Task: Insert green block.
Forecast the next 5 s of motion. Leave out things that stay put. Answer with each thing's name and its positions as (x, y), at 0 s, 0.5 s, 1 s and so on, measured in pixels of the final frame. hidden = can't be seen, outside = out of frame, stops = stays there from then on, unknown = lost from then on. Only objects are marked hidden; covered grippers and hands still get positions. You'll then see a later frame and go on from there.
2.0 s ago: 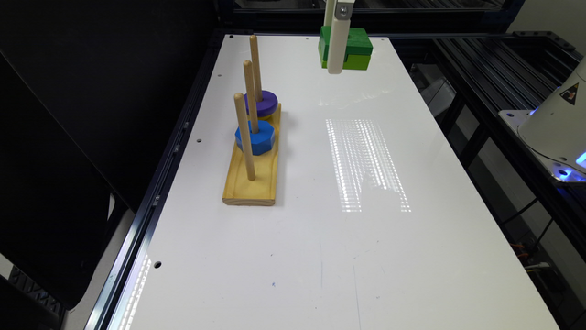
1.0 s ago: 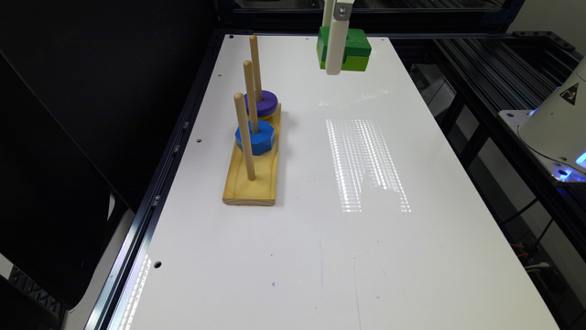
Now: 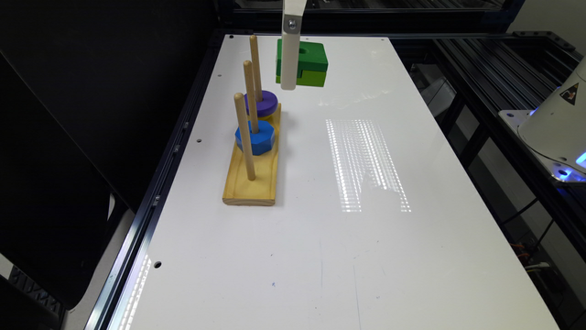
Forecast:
green block: (301, 63) (294, 60) (271, 62) (267, 61) (251, 66) (249, 72) (250, 78) (251, 84) stops
gripper: (283, 59) (275, 55) (255, 57) (250, 56) (234, 60) (234, 67) (235, 73) (235, 80) stops

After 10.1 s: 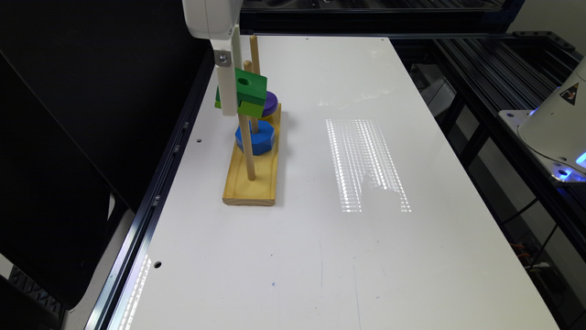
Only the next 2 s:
green block: (242, 92) (241, 93) (241, 93) (242, 112) (242, 114)
gripper: (228, 85) (228, 88) (228, 89) (228, 108) (229, 109)

